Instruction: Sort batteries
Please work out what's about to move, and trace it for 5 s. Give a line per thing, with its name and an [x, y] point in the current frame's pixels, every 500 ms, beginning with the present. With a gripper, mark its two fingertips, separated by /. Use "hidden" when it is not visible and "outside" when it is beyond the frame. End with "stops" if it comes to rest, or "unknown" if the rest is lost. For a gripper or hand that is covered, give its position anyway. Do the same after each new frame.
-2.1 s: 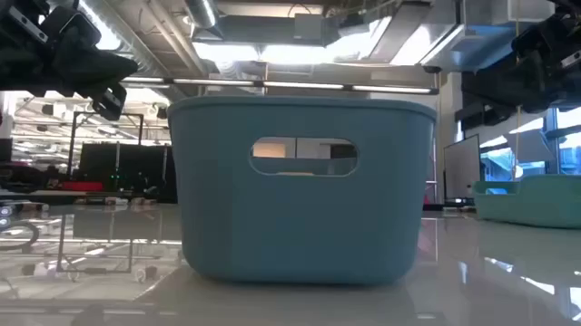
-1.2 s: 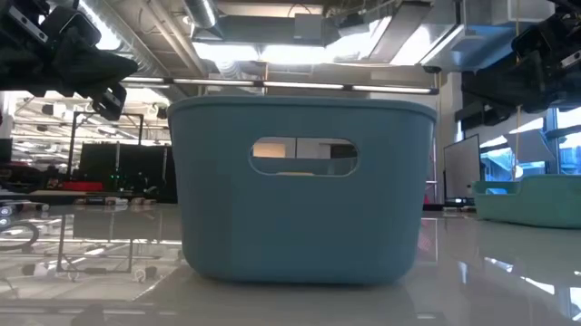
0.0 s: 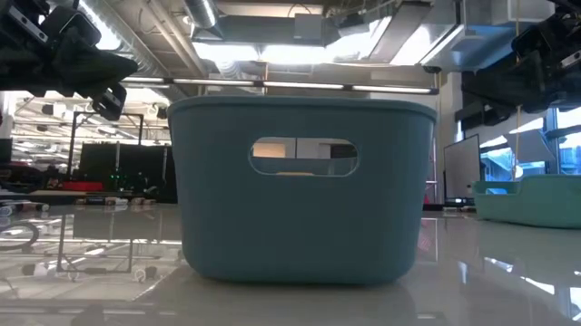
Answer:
robot's left gripper: [135, 71]/[135, 71] [135, 71]/[135, 71] [138, 55]/[138, 55] [158, 64]/[158, 64] [162, 28]/[162, 28] [183, 66]/[185, 61] [181, 89]/[188, 80] [183, 92]/[189, 83] stops
robot's right gripper: [464, 91]/[462, 93] [464, 91]/[462, 93] [458, 74]/[456, 76] [453, 45]/[453, 48] [413, 44]/[414, 45] [384, 91]/[388, 91] [393, 126]/[402, 127] [321, 159]/[329, 165] [310, 187]/[319, 188] [309, 209]/[320, 209] [314, 215]/[317, 215]

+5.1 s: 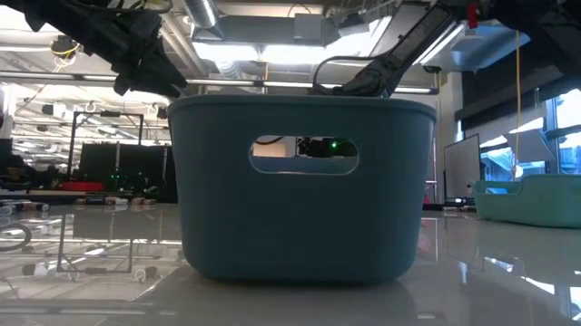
robot's left gripper: [180, 96]/[186, 87] [182, 94]/[187, 83] [208, 106]/[211, 95] [223, 143]/[227, 135] [245, 153]/[251, 144] [251, 161]/[257, 152] [235, 177]/[242, 170] [236, 177]/[242, 170] [235, 178]/[242, 170] [225, 179]/[231, 171] [130, 155]/[136, 141]
robot's right gripper: [316, 216]/[317, 216] [314, 188]/[315, 188] [311, 134]/[312, 134] [326, 139]/[326, 140] [345, 165]/[347, 166] [342, 161]/[347, 163] [375, 174]/[375, 174] [372, 176]/[372, 176] [347, 172]/[347, 172] [345, 149]/[345, 149] [348, 108]/[348, 108]

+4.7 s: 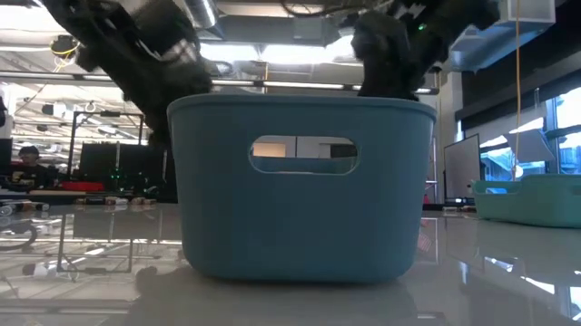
dark battery with silver end: [3, 211] [3, 211] [3, 211] [3, 211] [3, 211] [3, 211] [3, 211] [3, 211] [5, 211] [79, 178] hidden
robot's left gripper: [205, 161]/[211, 151] [122, 154]/[129, 141] [95, 154]/[109, 137] [113, 157]/[122, 146] [11, 172]/[36, 163] outside/[22, 195] outside/[20, 215] outside/[26, 218] [17, 219]/[24, 219] [71, 193]/[75, 192] [209, 100]/[210, 97]
robot's right gripper: [350, 122]/[350, 122] [348, 108]/[348, 108] [333, 79]/[334, 79] [354, 107]/[354, 107] [349, 96]/[349, 96] [350, 98]/[350, 98] [350, 97]/[350, 97] [356, 101]/[356, 102] stops

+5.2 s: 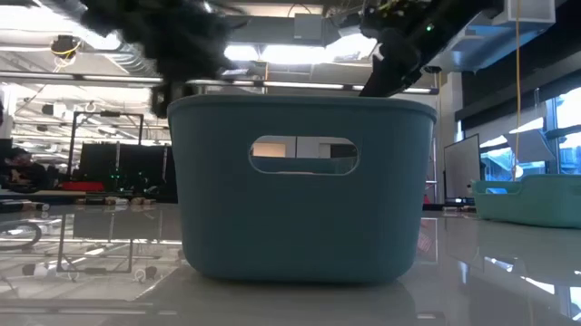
robot's left gripper: [234, 75]/[235, 71] [244, 107]/[243, 104] [273, 117]/[272, 114] [266, 148]/[263, 142] [279, 150]/[271, 127] [244, 101]/[241, 94] [224, 90]/[226, 82] stops
robot's right gripper: [356, 110]/[356, 110] [350, 113]/[350, 113] [352, 114]/[352, 114] [351, 113]/[351, 113] [363, 124]/[363, 124] [426, 88]/[426, 88] outside outside outside outside outside

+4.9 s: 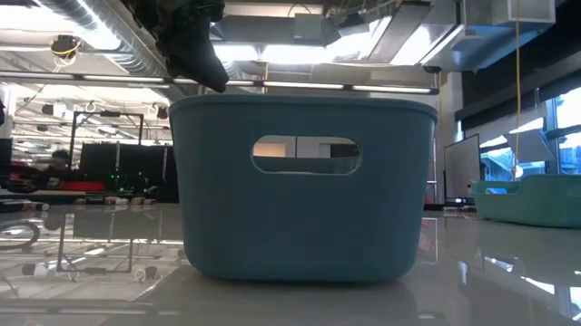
robot's left gripper: [223, 91]/[226, 83] [224, 91]/[226, 83] [224, 91]/[226, 83] [223, 91]/[226, 83] [223, 91]/[226, 83] [223, 91]/[226, 83] [224, 93]/[228, 86] [224, 102]/[230, 95] [223, 96]/[228, 89] [213, 48]/[215, 36] [205, 58]/[208, 45]
robot's right gripper: outside outside outside outside outside [534, 164]/[539, 166] [526, 171]/[531, 171] [521, 173]/[530, 173] [503, 157]/[511, 157] [451, 105]/[457, 114] [573, 78]/[569, 96]

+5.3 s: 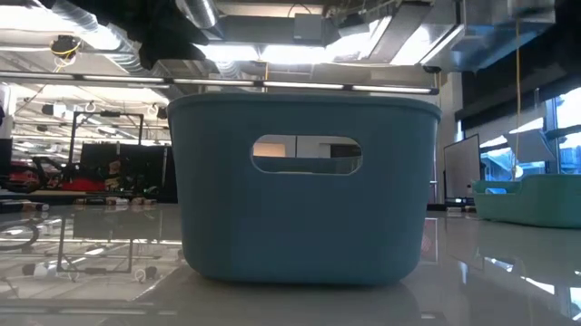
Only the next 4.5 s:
shiny black battery: hidden hidden hidden hidden hidden hidden hidden [435, 102] [386, 125] [338, 148]
robot's left gripper: [206, 57]/[208, 45] [206, 59]/[208, 47] [206, 60]/[208, 47] [206, 59]/[208, 47] [205, 60]/[208, 47] [205, 60]/[208, 47] [206, 61]/[208, 49] [198, 74]/[199, 63] [198, 80]/[199, 69] [198, 90]/[199, 78]
robot's right gripper: outside outside outside outside outside outside outside [464, 105]/[465, 108] [338, 105]/[338, 108] [327, 136]/[327, 138]

